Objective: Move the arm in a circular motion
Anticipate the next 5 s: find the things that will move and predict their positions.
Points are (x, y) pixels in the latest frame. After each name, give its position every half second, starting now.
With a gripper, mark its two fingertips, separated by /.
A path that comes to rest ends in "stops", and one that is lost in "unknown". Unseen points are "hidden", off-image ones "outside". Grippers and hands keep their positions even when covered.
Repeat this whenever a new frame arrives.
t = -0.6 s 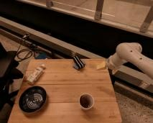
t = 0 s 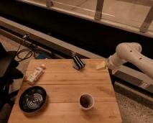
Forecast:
robot's right gripper: (97, 70)/(112, 73) (97, 70)/(112, 73) (97, 70)/(112, 73) (97, 70)/(112, 72) (86, 69)/(101, 70) (76, 70)/(92, 69) (67, 70)/(83, 67) (62, 73)/(78, 69) (61, 74)/(77, 70) (64, 73)/(80, 69) (63, 73)/(79, 69)

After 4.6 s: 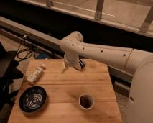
robot's right gripper: (64, 74)/(80, 69) (63, 73)/(79, 69) (64, 74)/(81, 70) (64, 75)/(80, 70) (65, 74)/(81, 70) (77, 72)/(93, 70) (89, 71)/(105, 72) (84, 71)/(101, 71) (74, 71)/(90, 69) (66, 72)/(82, 68) (67, 69)/(83, 66)

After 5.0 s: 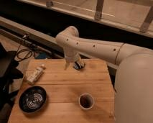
robot's right gripper: (67, 69)/(83, 66) (65, 69)/(82, 65) (64, 71)/(80, 66) (61, 72)/(78, 67) (62, 75)/(79, 69) (73, 81)/(91, 79) (79, 76)/(98, 77) (71, 74)/(89, 73) (67, 70)/(84, 68) (65, 70)/(82, 67) (62, 71)/(79, 66)

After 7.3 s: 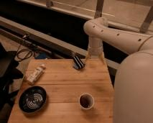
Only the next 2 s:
robot's right gripper: (87, 63)/(105, 65) (75, 64)/(92, 64) (67, 65)/(84, 64) (62, 66)/(80, 64) (67, 65)/(84, 63)

